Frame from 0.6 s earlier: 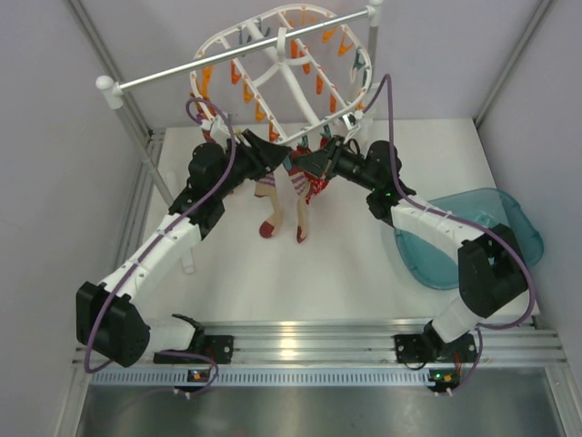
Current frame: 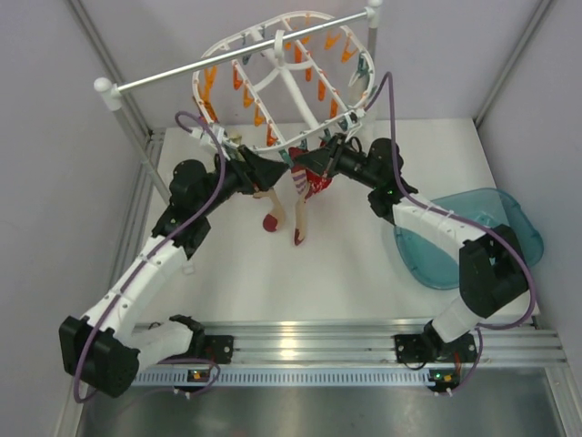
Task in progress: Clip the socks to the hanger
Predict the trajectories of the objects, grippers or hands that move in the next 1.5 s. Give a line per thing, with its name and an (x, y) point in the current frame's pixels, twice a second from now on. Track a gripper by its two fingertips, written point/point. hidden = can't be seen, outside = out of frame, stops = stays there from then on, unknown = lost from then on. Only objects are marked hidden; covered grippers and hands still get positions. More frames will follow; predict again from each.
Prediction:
white oval clip hanger: (284, 82) (284, 86) (270, 88) (265, 85)
beige striped sock with maroon toe: (271, 195) (297, 202) (340, 190) (338, 187)
beige striped sock with maroon toe: (301, 197) (342, 177) hidden hidden
red patterned sock: (314, 173) (348, 149) (328, 127) (319, 124)
maroon sock with purple toe: hidden (223, 178) (254, 202) (260, 211)
maroon sock with orange toe: hidden (239, 187) (277, 210) (283, 215)
pale cream socks: hidden (278, 187) (310, 182) (313, 180)
robot's left gripper: (267, 166)/(287, 164) (254, 200)/(276, 210) (235, 201)/(263, 210) (214, 211)/(244, 224)
robot's right gripper: (296, 157)/(297, 156) (340, 136)/(341, 136) (380, 126)/(395, 126) (413, 165)/(442, 154)

